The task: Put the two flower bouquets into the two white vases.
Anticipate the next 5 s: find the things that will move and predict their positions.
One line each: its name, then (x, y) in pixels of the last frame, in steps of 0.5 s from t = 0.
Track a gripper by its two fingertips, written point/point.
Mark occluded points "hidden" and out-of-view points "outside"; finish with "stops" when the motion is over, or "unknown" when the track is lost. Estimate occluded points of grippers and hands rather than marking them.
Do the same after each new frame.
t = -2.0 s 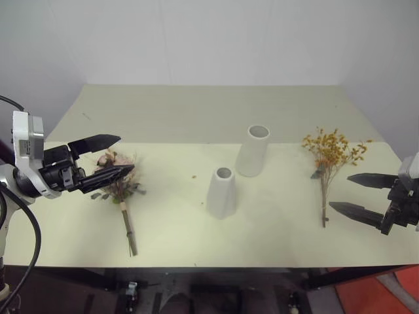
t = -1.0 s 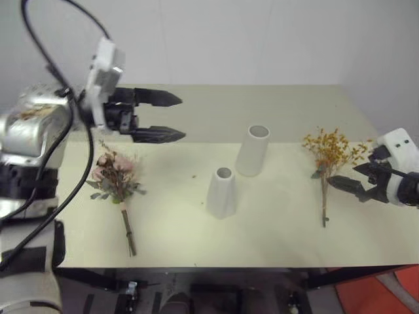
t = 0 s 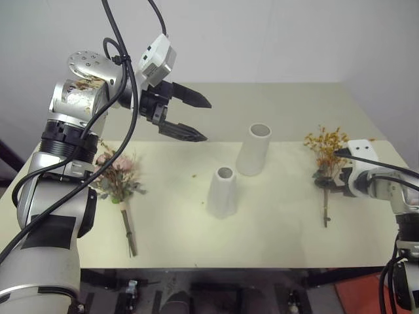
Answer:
yellow flower bouquet: (331, 167) (335, 159) (344, 111) (353, 25) (313, 35) (285, 45) (273, 52) (262, 59) (255, 67) (270, 90) (255, 90)
pink rose bouquet: (119, 190) (118, 190) (114, 192) (111, 194) stops
left gripper: (211, 107)/(208, 139) (206, 108)/(202, 139) (199, 109)/(198, 139) (183, 114)/(189, 138) (184, 121)/(192, 142) (185, 126)/(194, 145) (186, 126)/(194, 145) (186, 126)/(194, 146) (186, 125)/(194, 145) (185, 125)/(194, 146) (183, 124)/(192, 145)
right gripper: (329, 167)/(315, 182) (328, 170)/(323, 176) (333, 120)/(329, 123) (331, 47)/(326, 46) (287, 57)/(282, 56) (258, 70)/(252, 70) (259, 79)/(245, 84) (260, 88)/(237, 97) (268, 97)/(242, 105) (272, 116)/(245, 125) (275, 127)/(249, 144)

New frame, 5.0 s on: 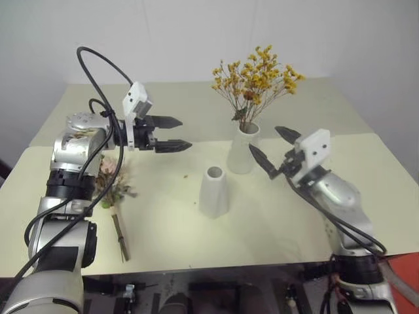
yellow flower bouquet: (255, 90) (262, 92) (268, 93) (271, 94) (271, 94) (275, 94) (275, 94) (273, 93) stops
pink rose bouquet: (110, 194) (116, 192) (120, 190) (123, 189) (123, 189) (114, 141) (128, 84) (165, 60) (206, 46) (241, 52) (241, 47)
left gripper: (183, 124)/(192, 145) (142, 150)/(164, 151) (122, 177)/(135, 186) (125, 187)/(137, 201) (131, 198)/(136, 205) (120, 165)/(124, 169) (138, 122)/(143, 125) (177, 97)/(181, 100) (217, 84)/(220, 89) (238, 105)/(242, 111) (238, 101)/(242, 109)
right gripper: (275, 127)/(249, 144) (298, 124)/(279, 154) (288, 130)/(274, 160) (278, 138)/(270, 171) (278, 141)/(269, 175) (277, 143)/(268, 176) (284, 146)/(272, 179) (296, 155)/(282, 188) (306, 167)/(291, 198) (310, 171)/(293, 201) (311, 169)/(293, 199)

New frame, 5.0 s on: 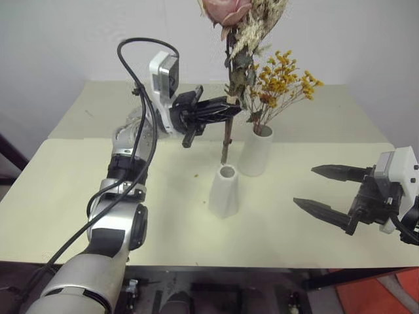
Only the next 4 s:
pink rose bouquet: (241, 47) (246, 47) (246, 58) (249, 71) (251, 81) (250, 86) (234, 92) (234, 109) (231, 113)
left gripper: (238, 101)/(242, 109) (245, 99)/(249, 105) (244, 111)/(249, 117) (244, 123)/(247, 130) (240, 137)/(244, 143) (241, 142)/(243, 152) (237, 144)/(235, 164) (229, 146)/(227, 175) (201, 150)/(197, 179)

